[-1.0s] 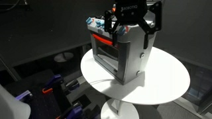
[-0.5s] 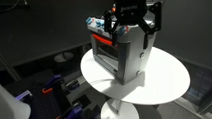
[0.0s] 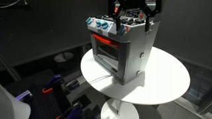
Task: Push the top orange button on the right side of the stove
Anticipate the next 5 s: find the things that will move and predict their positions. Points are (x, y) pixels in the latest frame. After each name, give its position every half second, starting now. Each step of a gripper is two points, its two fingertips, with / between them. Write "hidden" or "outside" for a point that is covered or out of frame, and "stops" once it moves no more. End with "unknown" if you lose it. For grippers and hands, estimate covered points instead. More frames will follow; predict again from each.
black two-finger gripper: (118, 30)/(147, 31) (128, 13)/(155, 12) (134, 14)/(157, 11) (138, 14)/(159, 11) (140, 14)/(160, 12) (141, 13)/(160, 11) (143, 12)/(161, 10) (143, 13)/(161, 11) (143, 13)/(161, 12) (141, 11)/(160, 9) (133, 4)/(155, 1)

